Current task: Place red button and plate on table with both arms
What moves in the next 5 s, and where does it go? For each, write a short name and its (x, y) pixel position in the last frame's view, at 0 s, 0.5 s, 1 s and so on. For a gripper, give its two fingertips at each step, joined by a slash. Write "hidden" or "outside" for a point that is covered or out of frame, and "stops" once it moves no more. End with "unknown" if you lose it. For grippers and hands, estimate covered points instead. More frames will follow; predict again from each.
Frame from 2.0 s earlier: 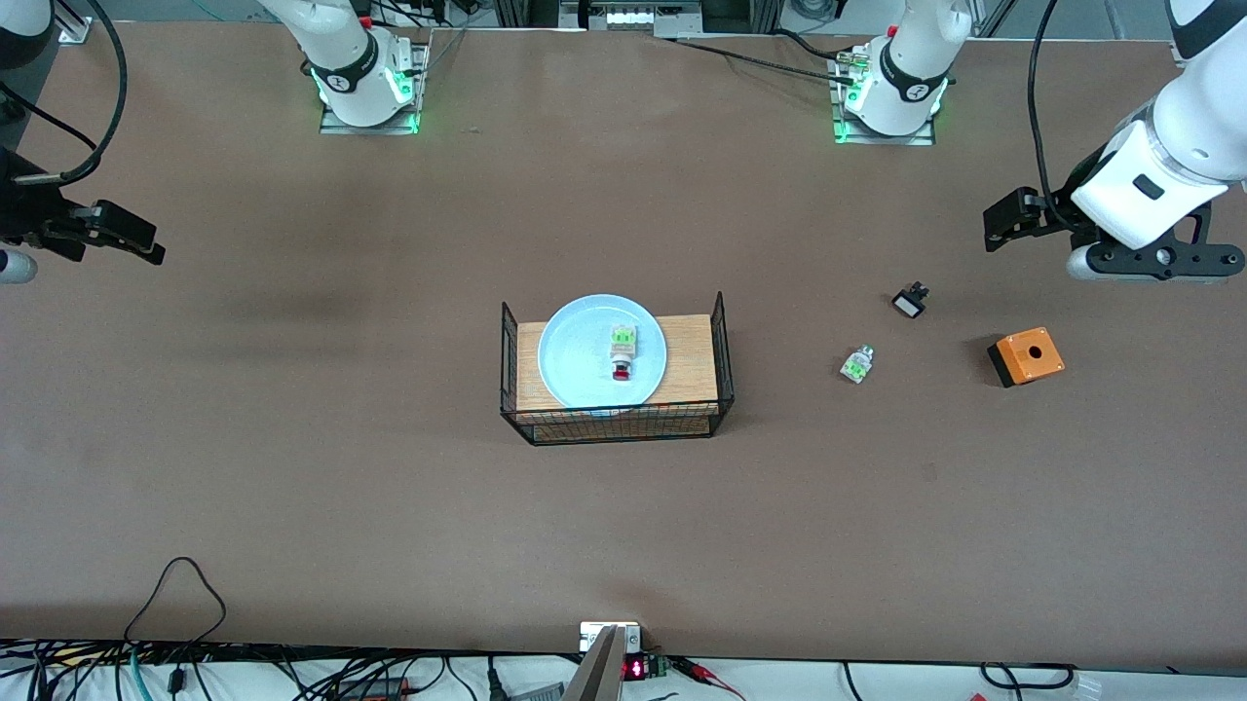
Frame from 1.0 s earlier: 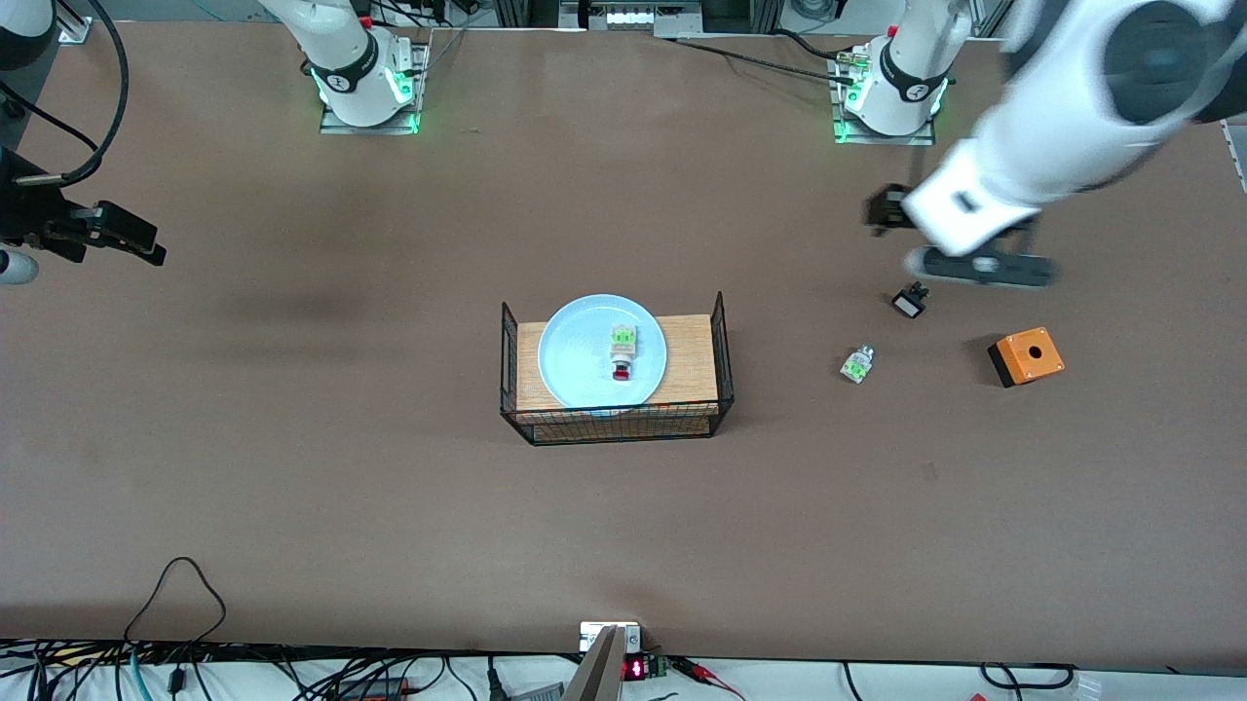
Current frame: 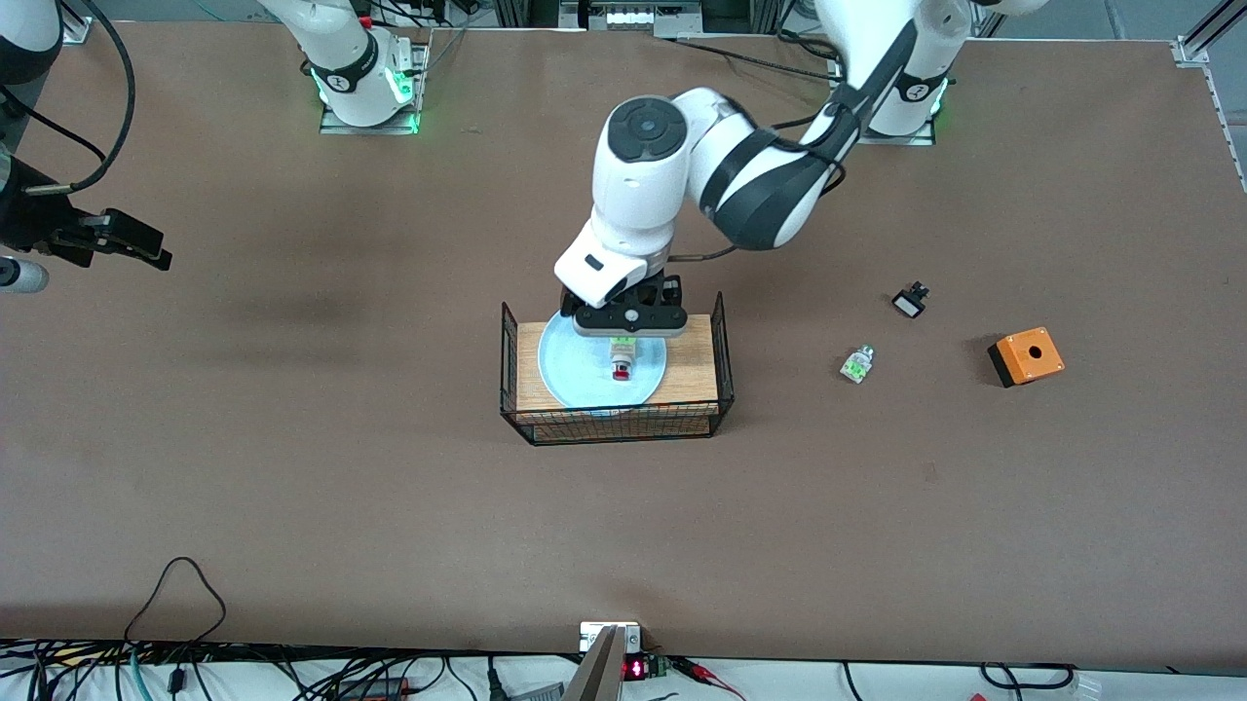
red push button with green and white body: (623, 352) (623, 352) (623, 352) (692, 317) hidden hidden hidden hidden (929, 391) stops
robot's left gripper: (584, 322)/(647, 323) (595, 346)/(650, 345) (608, 350)/(634, 349) (651, 311)/(681, 308) (838, 313)/(869, 313) (897, 362)/(923, 370) (927, 389)/(950, 398) (913, 385)/(949, 401) (948, 357)/(1008, 381) (984, 303)/(1060, 323) (982, 310)/(1061, 311)
robot's right gripper: (93, 260)/(165, 264) (103, 266)/(174, 269) (104, 268)/(175, 270) (114, 257)/(186, 263) (302, 221)/(368, 242) (452, 252)/(508, 281) (532, 279)/(576, 317) (541, 309)/(578, 349) (538, 313)/(572, 354) (548, 317)/(571, 346) (551, 317)/(572, 345)

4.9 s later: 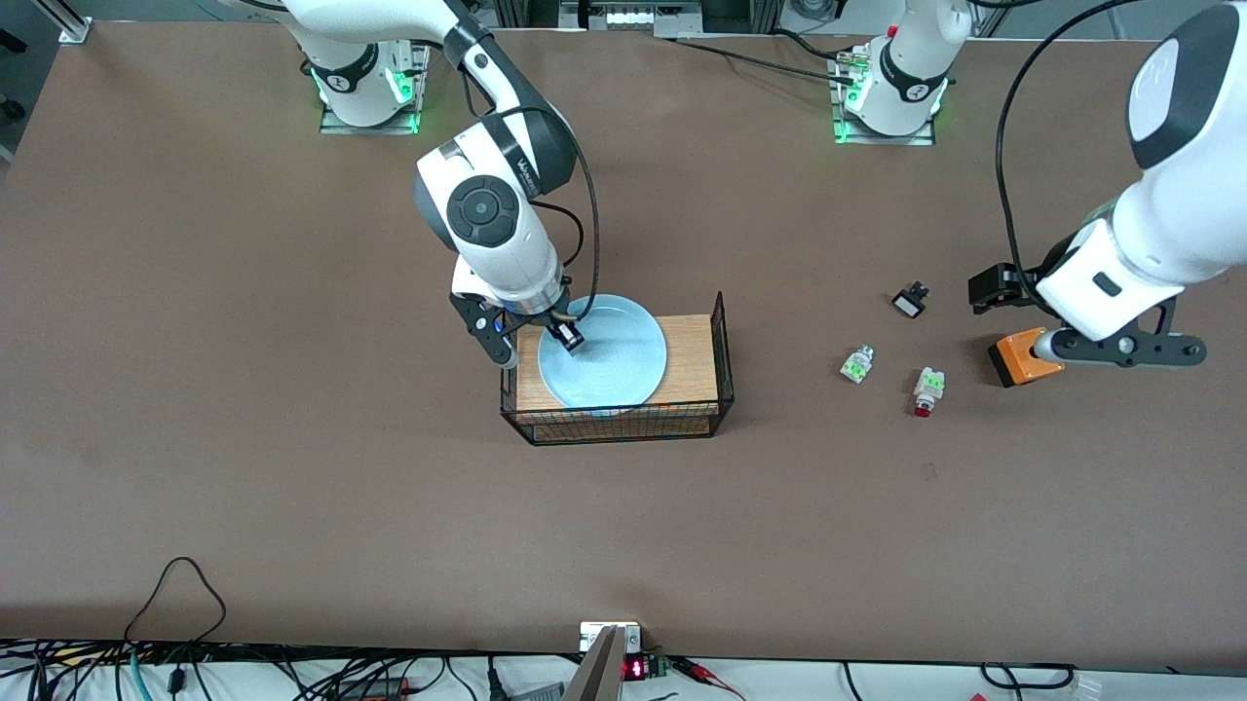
light blue plate: (602, 352) (605, 352) (613, 352) (605, 352) (604, 347) (601, 319) (498, 328) (383, 343) (308, 337) (326, 325) (337, 323)
robot's left gripper: (978, 306)/(1057, 311) (995, 277)/(1074, 280) (997, 269)/(1076, 272) (995, 267)/(1075, 272) (994, 262)/(1073, 267) stops
robot's right gripper: (550, 316)/(572, 346) (555, 320)/(570, 340) (558, 323)/(565, 332) (560, 316)/(562, 319) (565, 304)/(566, 305) (560, 269)/(561, 271) (494, 255)/(495, 256) (321, 308)/(323, 309) (222, 320)/(223, 320) (270, 323)/(271, 323) (279, 316)/(284, 316)

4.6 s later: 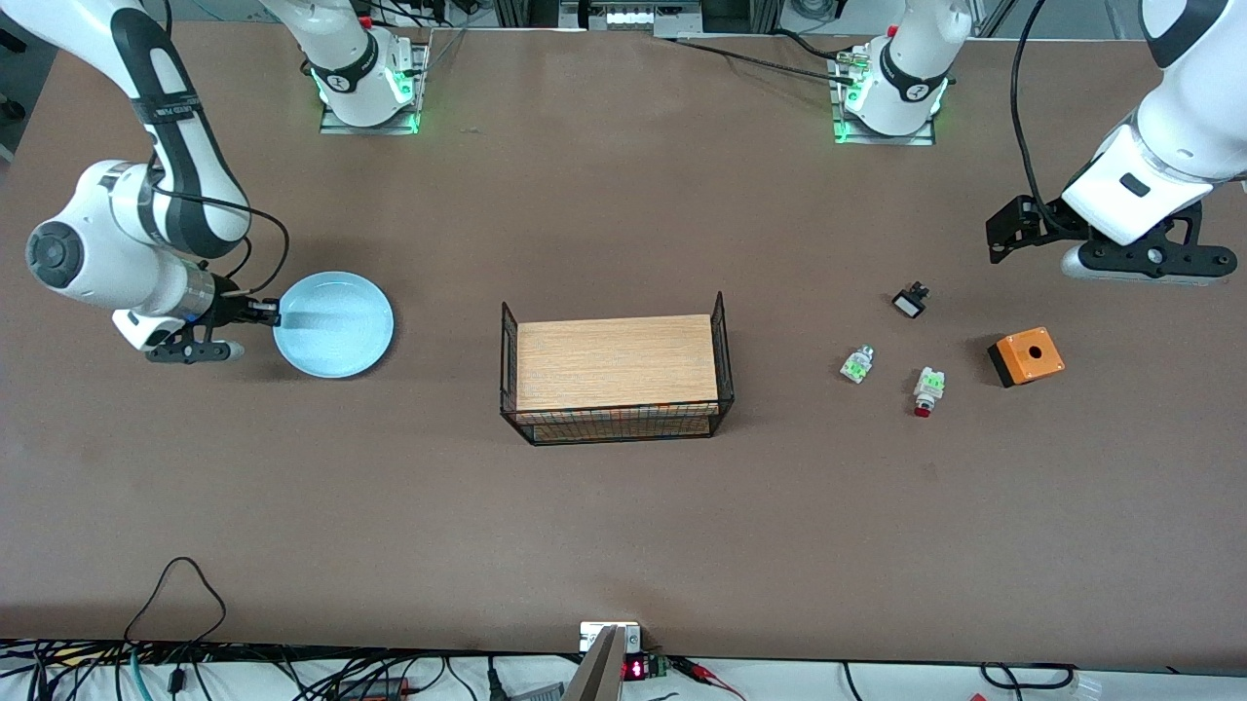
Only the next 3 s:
robot's right gripper: (273, 321)/(275, 321) (274, 315)/(286, 315) (217, 300)/(271, 303) (183, 278)/(251, 286) (77, 273)/(150, 279) (93, 259)/(164, 266) (84, 253)/(157, 259)

